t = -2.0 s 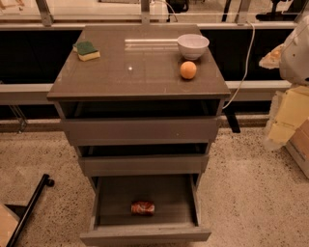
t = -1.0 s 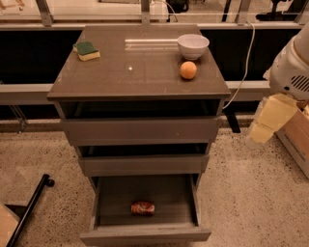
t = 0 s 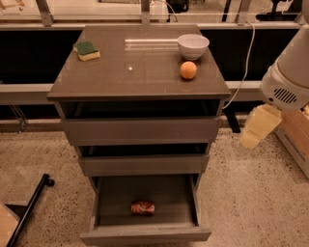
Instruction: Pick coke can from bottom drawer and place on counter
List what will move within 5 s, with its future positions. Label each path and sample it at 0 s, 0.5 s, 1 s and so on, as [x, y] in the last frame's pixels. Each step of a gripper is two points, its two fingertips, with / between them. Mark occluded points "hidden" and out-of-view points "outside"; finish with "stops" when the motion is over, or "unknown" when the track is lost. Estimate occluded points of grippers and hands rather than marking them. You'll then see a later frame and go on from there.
robot gripper with yellow fingers: [243, 150]/[265, 90] [229, 167]/[244, 106] [210, 177]/[221, 117] [204, 179]/[216, 120] [190, 183]/[205, 128] [180, 182]/[197, 131] [178, 183]/[196, 132] [171, 188]/[188, 141] [165, 192]/[182, 148] [163, 195]/[179, 152] [160, 199]/[175, 157]

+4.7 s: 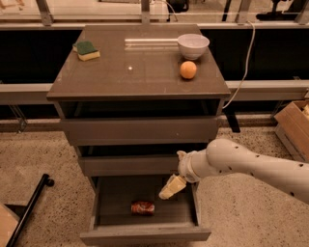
robot gripper with yellow fingers: [163, 196]/[179, 153] [158, 200]/[174, 159] [155, 204]/[170, 165] [154, 206]/[169, 167] [153, 208]/[167, 171] [152, 209]/[165, 175] [152, 211]/[163, 180] [148, 212]/[160, 182] [145, 214]/[157, 186] [142, 215]/[154, 189] [140, 215]/[151, 193]

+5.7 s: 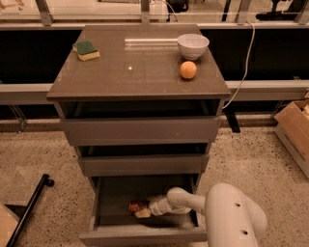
red coke can: [141, 208] [140, 208] [142, 205] [148, 203] [157, 205] [168, 209] [185, 199] [198, 183] [198, 172] [198, 161] [191, 142]
robot gripper with yellow fingers: [137, 215]/[147, 199] [139, 215]/[147, 201] [142, 212]/[148, 199] [148, 211]/[154, 196] [158, 215]/[163, 197] [169, 219]/[173, 199] [188, 210]/[190, 189] [201, 195]/[203, 172] [201, 184]/[203, 160] [202, 174]/[204, 148] [196, 155]/[197, 128]

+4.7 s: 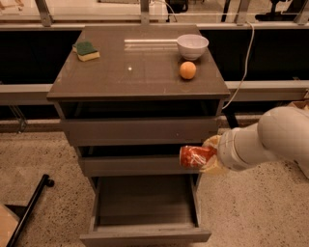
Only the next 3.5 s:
red coke can: [198, 157] [188, 134] [165, 100] [165, 98] [162, 93] [148, 76] [136, 63] [131, 58]
robot gripper with yellow fingers: [202, 170]/[204, 144] [193, 148]/[193, 120] [173, 114]/[170, 84] [172, 112]/[170, 82] [168, 106]/[169, 78] [153, 88]/[155, 62] [141, 74]/[142, 50] [136, 69]/[137, 46]

